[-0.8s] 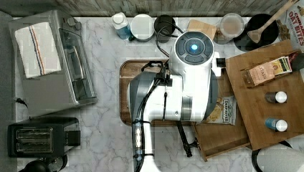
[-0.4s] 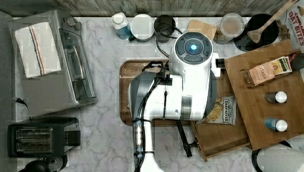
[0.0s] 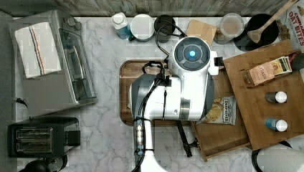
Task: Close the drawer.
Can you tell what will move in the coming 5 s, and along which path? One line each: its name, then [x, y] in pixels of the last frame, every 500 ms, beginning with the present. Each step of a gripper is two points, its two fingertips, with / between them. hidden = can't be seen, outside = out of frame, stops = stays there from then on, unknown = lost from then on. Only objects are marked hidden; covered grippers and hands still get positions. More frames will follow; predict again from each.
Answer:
wooden drawer with black handle: [218, 111] [218, 111] [218, 111] [218, 111] [218, 111] [218, 111] [218, 111] [219, 110] [225, 108] [231, 106] [239, 103]
bag of potato chips: [216, 110] [216, 110] [216, 110] [216, 110] [216, 110] [216, 110] [216, 110] [217, 110] [222, 108] [228, 106] [231, 105]
robot gripper: [186, 63]/[187, 71] [178, 70]/[179, 77] [171, 80]/[174, 87] [169, 88]/[173, 94] [167, 96]/[172, 101] [166, 102]/[172, 106] [168, 108]/[173, 111] [172, 117]/[178, 119] [181, 119]/[188, 121] [191, 121]/[197, 123] [203, 121]/[209, 121]

